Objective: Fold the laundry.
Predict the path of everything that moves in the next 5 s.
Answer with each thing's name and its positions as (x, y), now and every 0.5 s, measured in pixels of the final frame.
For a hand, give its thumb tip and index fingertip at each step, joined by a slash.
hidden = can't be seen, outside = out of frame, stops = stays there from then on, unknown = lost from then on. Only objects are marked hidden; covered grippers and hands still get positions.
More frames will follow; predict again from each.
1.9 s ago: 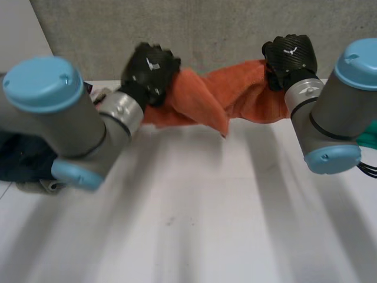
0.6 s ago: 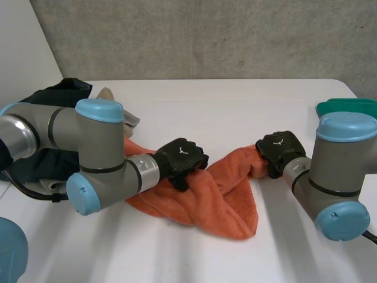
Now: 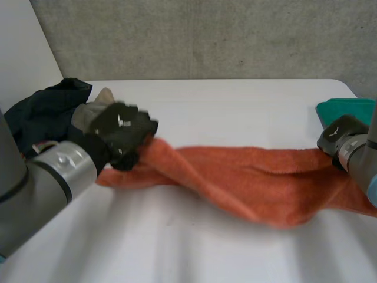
orange towel: (242, 180) (226, 154) (213, 140) (204, 156) (198, 165) (214, 159) (227, 176) (227, 170) (217, 154) (183, 130) (172, 121)
left robot hand: (134, 160)/(151, 137) (132, 149)/(145, 125) (131, 143)/(144, 116) (132, 151)/(151, 119) (129, 160)/(149, 135) (113, 122)/(125, 101) (115, 163)/(125, 143) (119, 161)/(128, 141) (119, 132)/(127, 114) (116, 70)/(118, 51) (109, 55)/(107, 34)
right robot hand: (336, 164)/(322, 151) (316, 137)/(305, 123) (300, 124)/(292, 109) (298, 148)/(288, 131) (296, 167)/(285, 149) (317, 149)/(307, 133) (333, 146)/(324, 132) (346, 150)/(331, 121) (354, 154)/(335, 107) (315, 172)/(298, 122) (276, 157)/(269, 132)

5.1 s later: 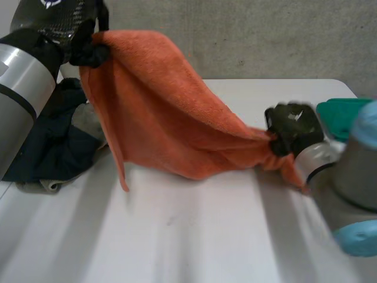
orange towel: (172, 119) (230, 168) (227, 42) (223, 87) (218, 132) (217, 150) (217, 150) (217, 150) (218, 147) (223, 140) (226, 119)
left robot hand: (106, 53)/(104, 32) (133, 145)/(138, 126) (112, 39)/(113, 21) (129, 101)/(138, 79) (146, 164)/(162, 138) (154, 186)/(173, 159) (157, 181)/(174, 154) (157, 185)/(174, 159) (152, 176)/(168, 151) (143, 145)/(152, 126) (133, 110)/(136, 96)
right robot hand: (275, 149)/(270, 130) (313, 136)/(302, 120) (314, 37)/(306, 15) (294, 102)/(283, 80) (275, 168)/(259, 145) (267, 193)/(250, 169) (268, 190)/(250, 165) (268, 190)/(250, 165) (268, 190)/(251, 162) (270, 187)/(259, 163) (285, 157)/(280, 144)

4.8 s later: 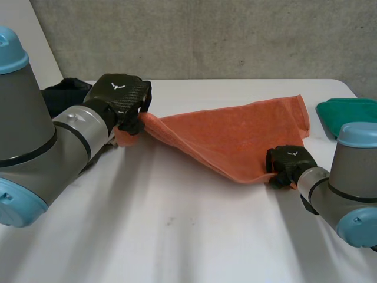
orange towel: (227, 136) (226, 94) (225, 53) (222, 71) (226, 136) (236, 139) (235, 129) (234, 105) (233, 81) (225, 103) (223, 142)
left robot hand: (140, 126)/(144, 112) (122, 87)/(125, 72) (103, 48)/(105, 33) (100, 67)/(102, 51) (110, 126)/(113, 110) (106, 121)/(108, 105) (104, 107)/(106, 91) (99, 72)/(101, 55) (94, 37)/(95, 20) (104, 88)/(107, 71) (102, 159)/(111, 137)
right robot hand: (274, 182)/(270, 170) (300, 120)/(296, 106) (327, 58)/(322, 43) (323, 77)/(313, 54) (310, 169)/(295, 133) (335, 180)/(324, 149) (333, 176)/(325, 157) outside outside outside (346, 152)/(333, 134)

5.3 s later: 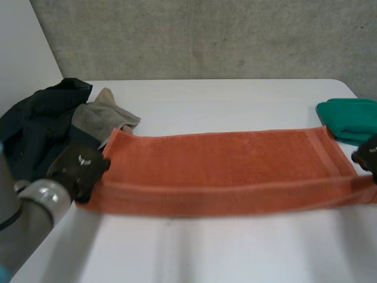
orange towel: (229, 172) (227, 150) (230, 157) (230, 157) (230, 157) (230, 157) (257, 165) (218, 163) (202, 164) (196, 166) (190, 168)
left robot hand: (86, 199)/(104, 170) (115, 134)/(122, 116) (118, 149)/(131, 104) (121, 164)/(133, 114) (119, 159)/(131, 107) (125, 160)/(136, 106) (124, 143)/(136, 84) (115, 145)/(126, 85) (130, 148)/(141, 89) (151, 150)/(163, 92) (172, 151)/(185, 95)
right robot hand: (375, 182)/(356, 162) (322, 125)/(313, 110) (340, 147)/(326, 106) (355, 171)/(343, 152) (373, 176)/(360, 146) (346, 172)/(342, 162) (372, 139)/(367, 124) (199, 180)/(189, 167) (170, 183)/(159, 160) (189, 172)/(179, 136) (209, 161)/(199, 112)

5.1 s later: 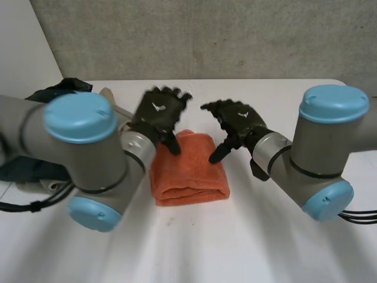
orange towel: (188, 169) (188, 169) (187, 170) (185, 162) (258, 110) (356, 62) (358, 109) stops
dark navy shorts: (46, 136) (46, 136) (46, 136) (46, 136) (46, 136) (46, 136) (46, 136) (48, 131) (60, 108) (83, 105) (122, 131)
left robot hand: (177, 152)/(189, 96) (183, 154)/(206, 98) (189, 156)/(223, 100) (191, 155)/(229, 99) (189, 146)/(227, 88) (189, 137)/(227, 76) (182, 128)/(213, 67) (139, 61)/(138, 3) (115, 52)/(119, 18) (103, 60)/(112, 41) (112, 94)/(122, 76)
right robot hand: (213, 159)/(203, 107) (206, 177)/(191, 131) (199, 196)/(180, 155) (194, 185)/(177, 157) (267, 129)/(258, 107) (364, 68)/(363, 47) outside (304, 72)/(301, 11) (293, 124)/(276, 68) (275, 158)/(251, 110) (245, 167)/(228, 130)

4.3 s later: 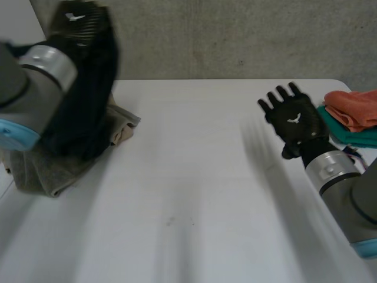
dark navy shorts: (68, 94) (106, 120) (145, 146) (180, 160) (193, 141) (171, 182) (175, 183) (174, 182) (174, 174) (176, 112) (190, 124)
left robot hand: (100, 47)/(108, 27) (109, 80)/(118, 62) (117, 114)/(128, 97) (123, 130)/(134, 114) (122, 88)/(131, 68) (135, 88)/(147, 62) (128, 97)/(134, 47) (113, 222)/(129, 170) (113, 232)/(127, 196) outside (145, 35)/(141, 0)
right robot hand: (286, 154)/(260, 102) (257, 164)/(237, 122) (228, 173)/(214, 142) (217, 162)/(208, 140) (266, 93)/(257, 70) (260, 99)/(249, 79) (252, 134)/(236, 102) (250, 196)/(235, 169) (256, 187)/(244, 162) outside (270, 71)/(272, 13)

